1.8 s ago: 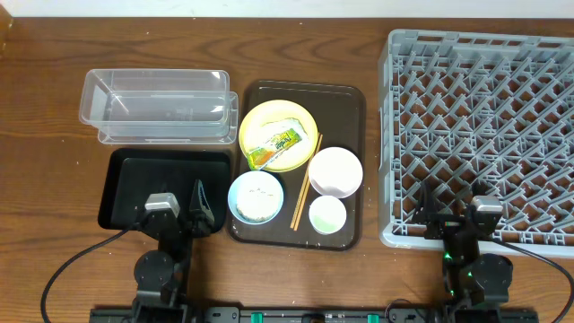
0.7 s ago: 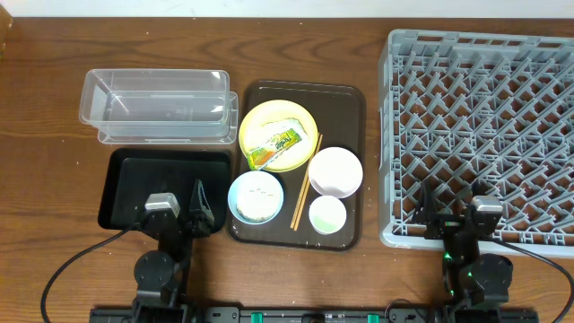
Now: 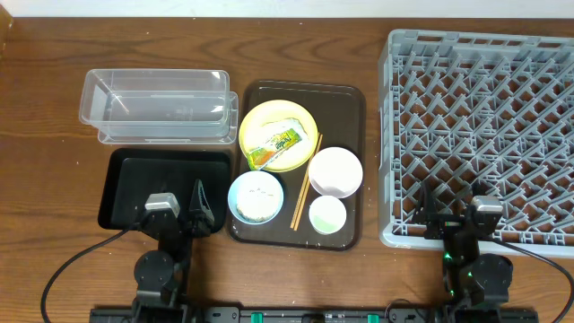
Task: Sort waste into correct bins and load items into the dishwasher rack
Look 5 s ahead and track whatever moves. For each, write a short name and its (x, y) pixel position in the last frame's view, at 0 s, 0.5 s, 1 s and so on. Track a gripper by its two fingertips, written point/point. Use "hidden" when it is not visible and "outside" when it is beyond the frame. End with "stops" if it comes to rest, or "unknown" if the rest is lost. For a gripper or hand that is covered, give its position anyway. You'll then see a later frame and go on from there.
green and yellow snack wrapper: (274, 148) (274, 148) (274, 148) (274, 148) (274, 148) (275, 147) hidden (211, 95) (208, 98) (206, 105) (205, 106)
robot's left gripper: (167, 185)/(199, 183) (167, 183)/(199, 180) (169, 167)/(202, 164) (182, 129)/(215, 127) (245, 126)/(272, 134) (265, 152)/(285, 160) (263, 128)/(267, 129) (180, 92)/(202, 92) (226, 101)/(249, 105) (262, 122)/(286, 129) (273, 135)/(276, 136)
robot's right gripper: (426, 182)/(473, 184) (433, 172)/(482, 178) (429, 141)/(479, 147) (427, 133)/(477, 139) stops

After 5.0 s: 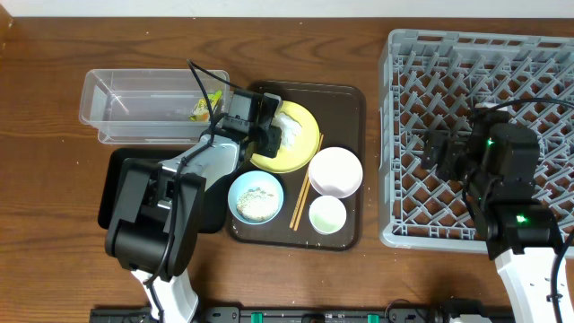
crumpled white napkin: (283, 130) (265, 105) hidden hidden hidden (161, 108) stops
robot's left gripper: (273, 135)/(276, 136) (247, 106)/(250, 107) (176, 99)/(192, 98) (177, 104)/(196, 103) (213, 148)/(234, 148) (260, 178)/(280, 177) (285, 207)/(293, 208) (279, 199)/(292, 200) (282, 192)/(293, 193) (287, 195)/(297, 196) (287, 195)/(294, 196)

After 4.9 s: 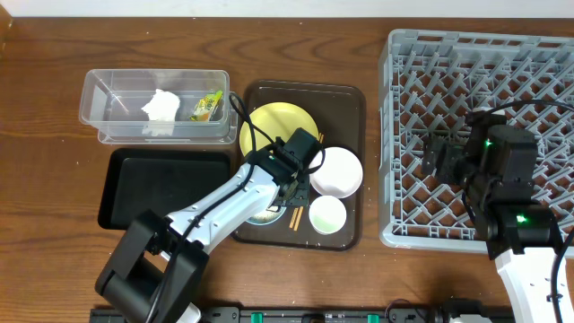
light blue bowl: (260, 198) (260, 198) (260, 197) (258, 193) (241, 181) (207, 169) (187, 167) (182, 162) (182, 159) (180, 160) (177, 157)
white rice: (262, 204) (262, 204) (261, 202) (260, 199) (240, 187) (203, 178) (180, 187) (176, 196) stops
robot's left gripper: (287, 195)/(294, 196) (287, 196)/(294, 196) (287, 198)/(292, 198) (285, 201)/(286, 201) (270, 178)/(271, 178) (220, 161)/(221, 160) (185, 160)/(185, 159) (175, 155)/(175, 154) (174, 153)/(174, 153) (173, 152)/(173, 152) (169, 148)/(169, 147)

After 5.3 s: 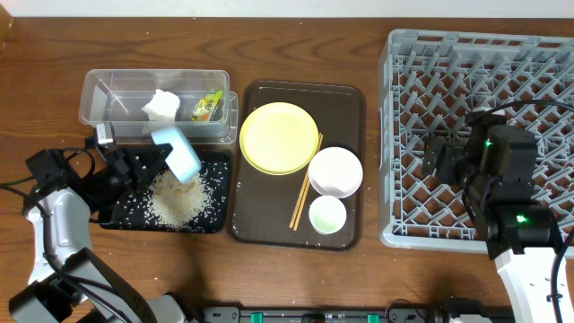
light blue bowl: (176, 154) (175, 153) (232, 168) (248, 187) (253, 193) stops
pale green-white cup: (327, 214) (327, 214) (327, 214) (327, 214) (327, 214) (327, 214) (323, 217) (300, 178) (289, 136) (299, 135) (309, 142)
robot's left gripper: (169, 147)/(169, 147) (168, 146)/(168, 146) (237, 163)/(238, 162) (277, 202)/(278, 202) (268, 195)/(284, 203) (282, 178)/(301, 188) (308, 212)/(316, 216) (298, 180)/(299, 180) (274, 126)/(275, 126) (290, 138)/(290, 138) (307, 149)/(307, 149)
robot's right gripper: (427, 139)/(474, 145) (427, 139)/(474, 145) (427, 139)/(474, 145) (427, 139)/(474, 145) (427, 139)/(474, 145) (427, 139)/(474, 145) (427, 139)/(474, 145) (427, 131)/(477, 137) (380, 129)/(416, 122) (334, 151)/(345, 133) (316, 165)/(319, 138)

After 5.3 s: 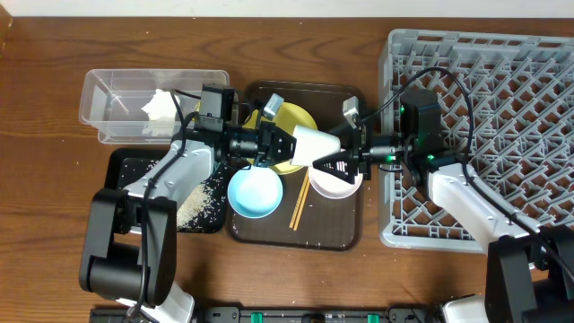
pale green-white cup: (315, 146) (329, 139) (352, 126) (375, 113) (424, 103) (473, 94) (496, 93) (485, 102) stops
robot's left gripper: (308, 150)/(308, 150) (308, 151)/(309, 150) (295, 144)/(300, 140) (265, 147)/(275, 145) (246, 151)/(258, 150) (243, 151)/(255, 150) (243, 151)/(255, 150) (243, 151)/(255, 150) (242, 151)/(255, 150) (238, 156)/(251, 154) (237, 156)/(251, 154)
robot's right gripper: (314, 163)/(317, 141) (314, 161)/(317, 142) (318, 152)/(327, 138) (375, 123)/(393, 117) (430, 89)/(457, 91) (479, 75)/(508, 80) (489, 91)/(516, 98) (468, 94)/(501, 102) (468, 67)/(495, 74) (379, 108)/(405, 104) (349, 154)/(366, 148)

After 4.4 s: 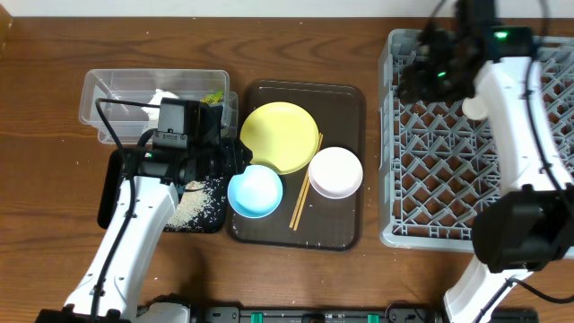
pale pink bowl: (335, 172) (335, 172) (329, 172) (366, 86) (388, 35) hidden (451, 55) (434, 71) (424, 81) stops
robot's left gripper: (238, 156)/(251, 154) (237, 156)/(251, 154) (237, 156)/(251, 154) (237, 156)/(251, 154) (237, 156)/(251, 154) (237, 156)/(251, 154) (237, 156)/(251, 154) (237, 156)/(251, 154) (223, 165)/(237, 162) (173, 179)/(190, 168) (169, 182)/(185, 170)
robot's right gripper: (394, 97)/(420, 95) (350, 150)/(369, 143) (350, 161)/(350, 161) (373, 98)/(373, 98) (472, 19)/(472, 19) (491, 42)/(491, 42) (470, 69)/(470, 69) (438, 82)/(458, 83) (371, 85)/(392, 83) (293, 162)/(309, 154) (280, 188)/(280, 188)

